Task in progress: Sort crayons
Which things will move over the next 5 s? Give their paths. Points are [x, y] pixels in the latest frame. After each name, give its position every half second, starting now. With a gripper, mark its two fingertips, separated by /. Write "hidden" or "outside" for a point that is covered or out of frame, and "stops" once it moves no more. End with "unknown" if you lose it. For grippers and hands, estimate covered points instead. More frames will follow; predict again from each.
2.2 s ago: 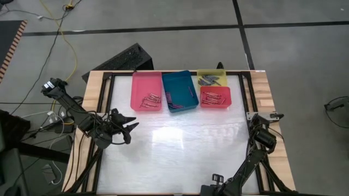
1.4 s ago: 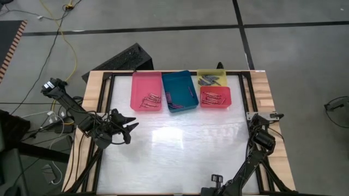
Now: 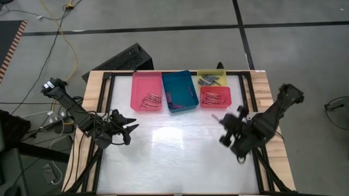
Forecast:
red crayon: [217, 119] [223, 102] hidden hidden [211, 94] stops
robot's right gripper: [221, 123]/[221, 123] [229, 100]/[229, 100] [224, 100]/[224, 100] [219, 95]/[219, 95] [217, 96]/[217, 96] [216, 98]/[216, 97] [212, 94]/[214, 92] [209, 113]/[209, 111] [203, 153]/[203, 150] [203, 182]/[202, 177] [197, 195]/[196, 190]

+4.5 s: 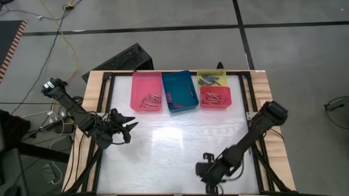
purple crayon: hidden hidden hidden hidden [191, 194] [192, 187] [194, 174] [196, 142] [205, 108] [212, 96] [200, 88]
robot's right gripper: [203, 182]/[202, 177] [197, 195]/[196, 190] outside outside/[201, 194] [201, 194]/[201, 191] [201, 193]/[201, 192] [203, 176]/[203, 176] [204, 144]/[204, 143] [212, 107]/[212, 107] [216, 96]/[216, 96] [208, 91]/[208, 90]

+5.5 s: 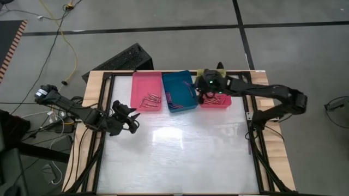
purple crayon: [189, 85] [184, 91] [183, 92] stops
robot's right gripper: [192, 86]/[192, 86] [186, 92]/[186, 92] [186, 95]/[186, 95] [185, 95]/[186, 94] [180, 92]/[182, 89] [206, 109]/[208, 106] [232, 133]/[235, 131] [243, 144]/[246, 143] [252, 152]/[255, 151] [252, 151]/[254, 151] [251, 153]/[251, 153]

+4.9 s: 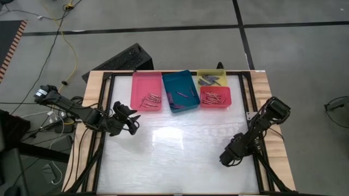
robot's right gripper: [251, 152]/[252, 152] [247, 156]/[247, 156] [237, 154]/[237, 154] [240, 151]/[242, 146] [240, 152]/[241, 144] [243, 155]/[244, 147] [244, 155]/[244, 147] [242, 154]/[242, 150] [239, 153]/[239, 153] [224, 149]/[224, 149] [196, 134]/[196, 134]

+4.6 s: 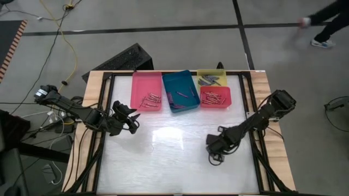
robot's left gripper: [138, 109]/[141, 113] [138, 109]/[141, 113] [138, 109]/[141, 113] [138, 109]/[141, 113] [138, 109]/[141, 113] [138, 110]/[141, 114] [139, 115]/[141, 119] [142, 117]/[142, 122] [131, 110]/[131, 115] [133, 119]/[132, 124] [135, 125]/[133, 130]
robot's right gripper: [218, 147]/[218, 147] [191, 129]/[191, 129] [176, 105]/[176, 105] [181, 87]/[181, 87] [184, 87]/[185, 86] [178, 83]/[180, 80] [195, 94]/[197, 90] [218, 97]/[218, 93] [231, 101]/[231, 97] [227, 103]/[227, 99] [218, 107]/[218, 104]

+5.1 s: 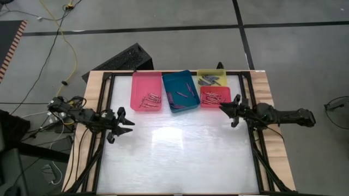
robot's left gripper: [135, 125]/[133, 130] [136, 123]/[135, 127] [136, 123]/[135, 127] [136, 123]/[135, 127] [136, 123]/[135, 127] [136, 122]/[135, 126] [136, 117]/[135, 120] stops

